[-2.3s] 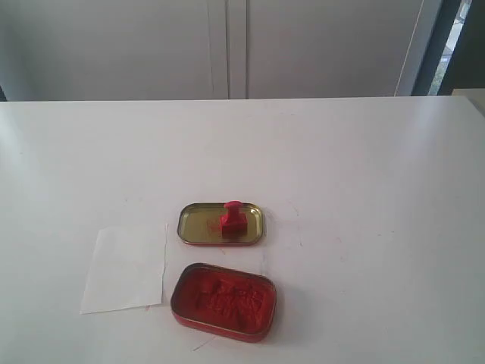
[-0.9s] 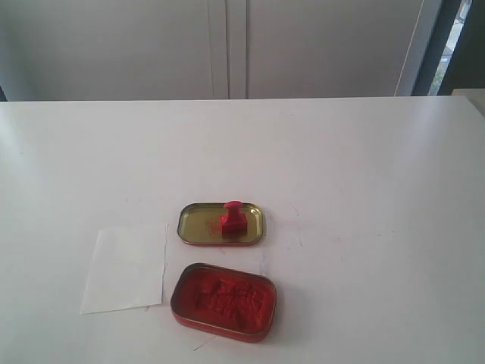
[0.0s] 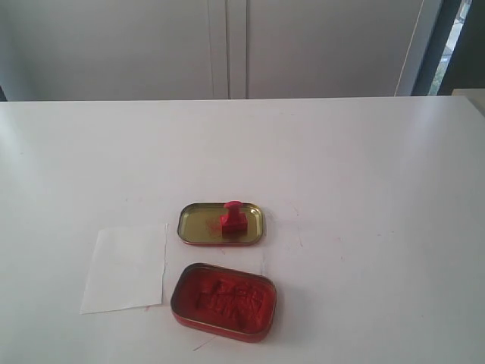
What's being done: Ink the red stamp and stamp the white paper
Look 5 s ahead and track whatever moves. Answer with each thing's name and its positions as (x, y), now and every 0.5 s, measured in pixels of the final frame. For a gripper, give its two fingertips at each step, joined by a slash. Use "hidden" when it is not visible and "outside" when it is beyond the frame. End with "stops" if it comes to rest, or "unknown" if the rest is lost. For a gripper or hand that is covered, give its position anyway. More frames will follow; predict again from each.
robot's right gripper: outside outside outside (466, 164)/(466, 164) (380, 148)/(380, 148) (304, 152)/(304, 152) (262, 166)/(262, 166) (228, 179)/(228, 178) (230, 199)/(229, 191) (229, 208)/(225, 190) (233, 222)/(229, 204)

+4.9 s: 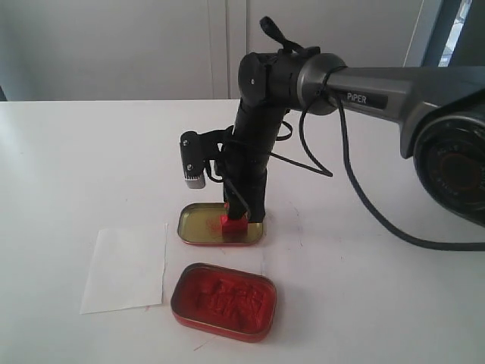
red stamp: (233, 219) (233, 219) (233, 219) (233, 217) (234, 208) (231, 199) (222, 219) (214, 259) (209, 271) (202, 277) (202, 279)
robot's right gripper: (233, 220)/(228, 203) (233, 223)/(229, 206) (233, 227)/(229, 210) (231, 221)/(230, 215) (228, 206)/(228, 200) (233, 198)/(235, 193) (207, 217)/(210, 211) (209, 264)/(212, 257) (206, 273)/(210, 266) (198, 275)/(202, 269) (200, 286)/(205, 280)

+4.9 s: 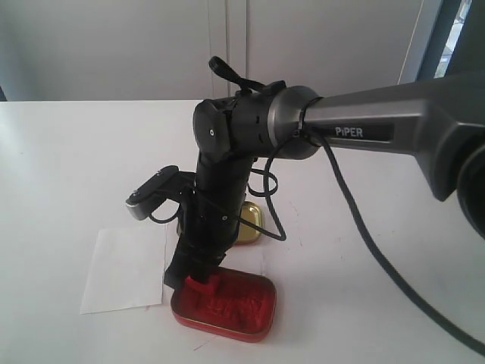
red stamp: (202, 279) (202, 280) (201, 281) (196, 283) (199, 281) (205, 277) (210, 274) (215, 270) (223, 265) (225, 257) (225, 256)
red ink pad tin: (224, 302) (224, 302) (224, 302) (215, 307) (218, 304) (224, 300) (229, 297) (234, 293) (242, 288) (246, 281) (246, 281)
robot's right gripper: (200, 284)/(204, 277) (201, 291)/(206, 285) (201, 297)/(207, 291) (198, 297)/(205, 292) (202, 285)/(208, 279) (210, 277)/(216, 271) (213, 275)/(219, 268) (217, 273)/(223, 266) (223, 270)/(228, 263) (222, 258)/(227, 252) (222, 258)/(227, 252)

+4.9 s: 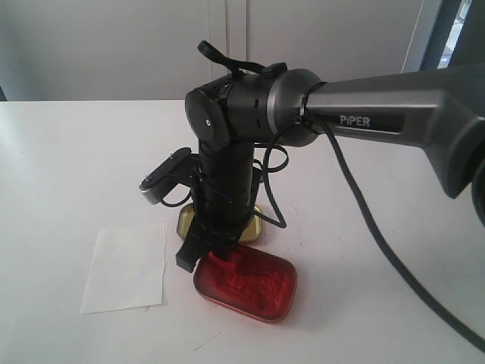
red stamp: (225, 256) (225, 256) (222, 256) (221, 258) (224, 262) (221, 254) (219, 257) (218, 251) (196, 218) (155, 202) (135, 214)
robot's right gripper: (222, 258)/(227, 252) (222, 258)/(227, 251) (219, 256)/(224, 250) (217, 258)/(222, 252) (219, 261)/(225, 255) (219, 258)/(224, 251) (217, 260)/(222, 253) (217, 258)/(222, 252) (197, 225)/(202, 219) (152, 196)/(158, 190) (135, 216)/(140, 208)

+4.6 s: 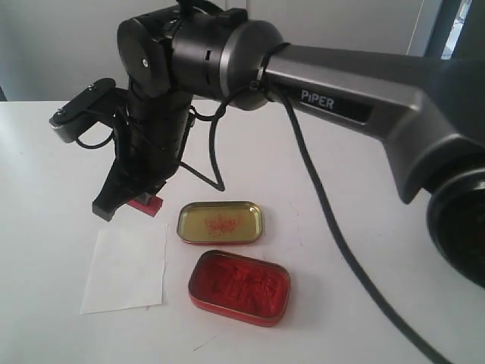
red stamp: (146, 199) (132, 218) (122, 234) (128, 241) (133, 246) (138, 251) (143, 257) stops
robot's right gripper: (145, 201)/(151, 194) (134, 222)/(138, 214) (116, 240)/(121, 232) (127, 239)/(132, 233) (131, 249)/(137, 243) (133, 252)/(139, 246) (142, 261)/(147, 255) (145, 270)/(150, 264) (144, 274)/(150, 268) (144, 274)/(150, 268) (143, 264)/(149, 258)

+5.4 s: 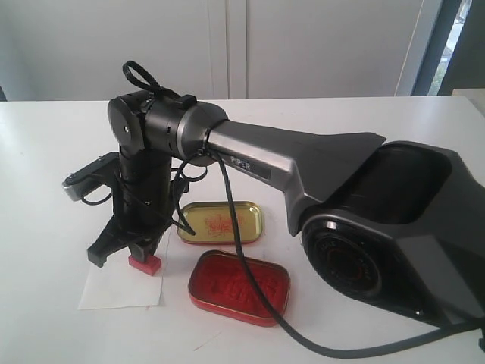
red stamp: (145, 259) (149, 256) (138, 240) (134, 232) (133, 231) (133, 230) (131, 227) (134, 224) (146, 223) (179, 222) (211, 221)
robot's right gripper: (143, 260)/(149, 254) (144, 257)/(150, 252) (135, 243)/(141, 237) (130, 233)/(136, 227) (130, 233)/(136, 227) (130, 233)/(136, 227) (128, 228)/(134, 222) (128, 220)/(135, 215) (135, 226)/(143, 221) (154, 211)/(161, 208) (204, 218)/(211, 216)

